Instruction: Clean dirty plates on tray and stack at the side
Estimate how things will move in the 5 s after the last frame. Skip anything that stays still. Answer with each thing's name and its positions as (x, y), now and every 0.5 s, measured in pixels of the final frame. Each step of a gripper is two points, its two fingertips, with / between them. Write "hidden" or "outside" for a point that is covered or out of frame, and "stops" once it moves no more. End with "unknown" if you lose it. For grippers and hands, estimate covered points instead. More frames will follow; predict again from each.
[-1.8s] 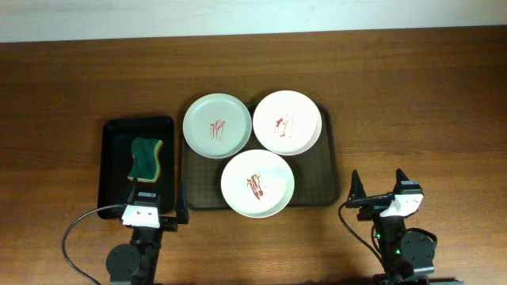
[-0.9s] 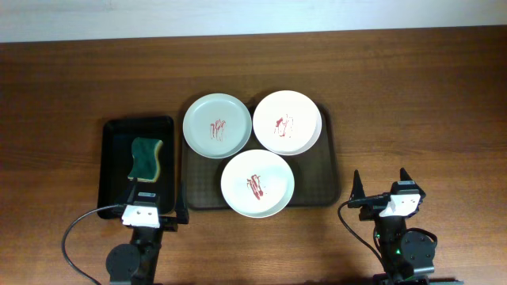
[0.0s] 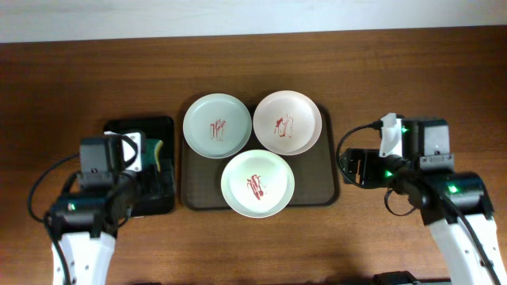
green and yellow sponge: (146, 159) (146, 164) (147, 168) (147, 168) (144, 156) (153, 156) (180, 155) (225, 146) (253, 187) (243, 183) (257, 178)
robot's left gripper: (129, 176)/(171, 169) (135, 167)/(155, 163) (142, 160)/(142, 160) (141, 163)/(141, 163) (143, 161)/(143, 161) (142, 147)/(142, 147) (170, 156)/(170, 156) (216, 145)/(216, 145) (256, 186)/(256, 186) (238, 182)/(238, 182) (256, 178)/(256, 178)
robot's right gripper: (340, 160)/(379, 160) (324, 163)/(361, 158) (310, 171)/(346, 163) (289, 176)/(297, 173) (288, 177)/(289, 177) (287, 177)/(287, 177) (287, 177)/(287, 177) (287, 178)/(287, 178) (287, 178)/(287, 177) (285, 180)/(286, 180) (289, 181)/(291, 181)

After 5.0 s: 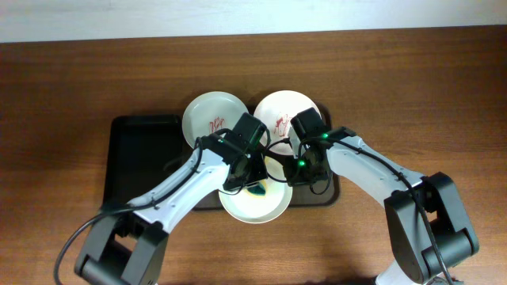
green and yellow sponge: (257, 178) (255, 178) (252, 177) (250, 177) (252, 185) (223, 165) (192, 159) (186, 158) (186, 158) (186, 158) (187, 153)
cream white plate: (255, 189) (255, 189) (254, 188) (253, 188) (252, 189) (252, 185) (255, 177) (272, 164) (322, 147) (379, 130) (378, 132)
robot's left gripper: (256, 178)/(256, 178) (263, 190)/(263, 190) (231, 183)/(231, 183) (250, 174)/(250, 174) (250, 187)/(250, 187) (220, 164)/(220, 164) (183, 157)/(183, 157) (183, 157)/(183, 157) (183, 156)/(183, 156) (183, 156)/(183, 156) (185, 148)/(185, 148)
robot's right gripper: (289, 181)/(291, 181) (291, 181)/(291, 181) (285, 182)/(286, 182) (288, 181)/(288, 181) (288, 182)/(288, 182) (286, 182)/(291, 182) (286, 179)/(286, 179) (306, 146)/(306, 146) (312, 131)/(312, 131) (412, 143)/(412, 143) (318, 110)/(334, 109)

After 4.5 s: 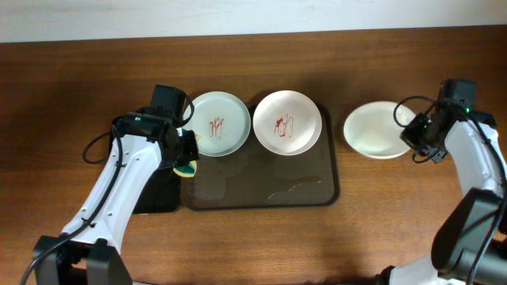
green and yellow sponge: (186, 158) (187, 153) (188, 149) (189, 144) (217, 159) (220, 158) (219, 160) (208, 169) (225, 165) (214, 165) (206, 165)
pale blue plate: (216, 123) (217, 130) (217, 136) (218, 142) (227, 165) (224, 165) (222, 166) (220, 169) (221, 166) (216, 167) (215, 165)
robot's left gripper: (183, 156)/(183, 156) (185, 148)/(185, 148) (186, 143)/(186, 143) (186, 143)/(186, 143) (214, 161)/(214, 161) (215, 166)/(215, 166) (226, 157)/(226, 157) (199, 175)/(199, 175) (225, 170)/(225, 170) (207, 177)/(207, 177) (221, 162)/(221, 162)
robot's right gripper: (412, 143)/(412, 143) (318, 110)/(334, 109) (252, 98)/(269, 89) (240, 124)/(244, 122) (256, 153)/(257, 153) (255, 154)/(255, 153) (254, 155)/(254, 155) (252, 156)/(252, 156) (252, 157)/(253, 157) (245, 161)/(247, 161) (246, 161)/(248, 161)

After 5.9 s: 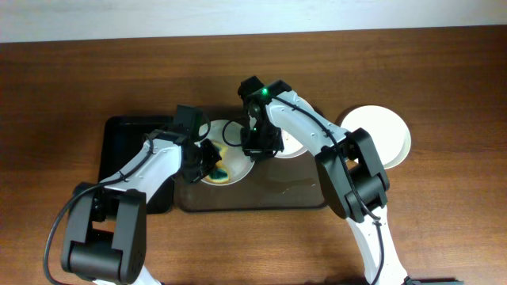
green and yellow sponge: (216, 162) (221, 154) (194, 162) (164, 171) (156, 170) (156, 170) (156, 168) (156, 166) (179, 157) (217, 143) (163, 144)
pale blue plate: (221, 153) (218, 162) (220, 165) (227, 163) (242, 145) (240, 132) (293, 134) (347, 135) (369, 135) stops
pale pink plate: (284, 126) (287, 125) (288, 125) (288, 125) (288, 124) (288, 124) (288, 124) (288, 124) (270, 138) (241, 161) (239, 162)
robot's left gripper: (215, 168)/(215, 168) (222, 150)/(224, 148) (197, 169)/(197, 169) (156, 175)/(156, 175) (154, 174)/(154, 174) (154, 172)/(154, 172) (153, 169)/(153, 169) (153, 170)/(153, 170) (153, 170)/(153, 170) (215, 148)/(215, 148) (161, 149)/(161, 149)
robot's right gripper: (252, 161)/(254, 161) (253, 164)/(254, 164) (248, 169)/(253, 169) (266, 149)/(266, 149) (267, 132)/(267, 132) (257, 121)/(257, 121) (409, 133)/(409, 133) (334, 121)/(348, 123) (314, 123)/(320, 123) (272, 156)/(274, 156) (272, 158)/(274, 158)

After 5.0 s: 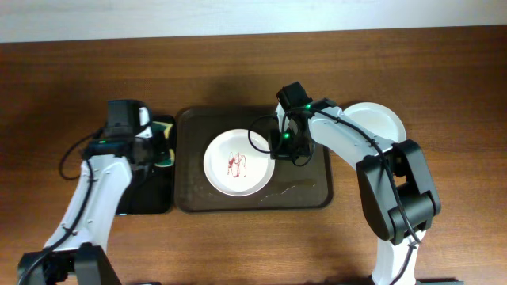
green and yellow sponge: (163, 144) (154, 159) (137, 157) (139, 169) (155, 157) (229, 157) (244, 159) (245, 162) (248, 163) (243, 161) (241, 161)
robot's left gripper: (161, 149)/(161, 149) (145, 165)/(170, 161) (137, 163)/(138, 163) (136, 163)/(137, 163) (142, 156)/(142, 156) (244, 148)/(244, 148) (243, 166)/(243, 166) (246, 162)/(247, 162) (226, 164)/(226, 164) (251, 172)/(251, 172) (244, 160)/(244, 160)

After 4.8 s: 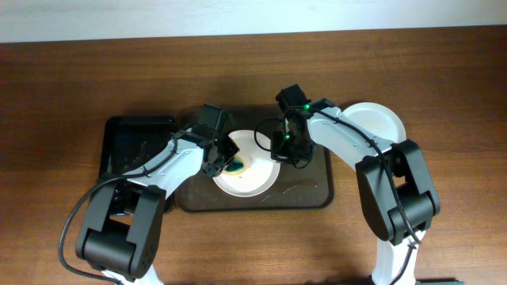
green and yellow sponge: (233, 157) (253, 166) (249, 169) (247, 166) (226, 158) (189, 159) (155, 164) (156, 168) (156, 167) stops
pale pink plate: (245, 163) (245, 163) (245, 163) (245, 163) (244, 160) (254, 153) (277, 132) (309, 117) (353, 129) (370, 134) (370, 134)
robot's left gripper: (228, 162)/(228, 162) (252, 165)/(252, 165) (242, 166)/(242, 165) (246, 175)/(246, 175) (225, 152)/(226, 152) (177, 158)/(177, 157) (157, 163)/(157, 163) (136, 159)/(171, 152) (142, 163)/(177, 156) (152, 211)/(186, 199) (133, 197)/(175, 194)
robot's right gripper: (279, 161)/(279, 161) (279, 161)/(279, 161) (279, 161)/(279, 161) (279, 161)/(279, 161) (279, 161)/(279, 162) (279, 165)/(280, 165) (329, 122)/(329, 122) (323, 104)/(323, 103) (399, 143)/(412, 152) (336, 171)/(373, 175) (351, 184)/(391, 186)

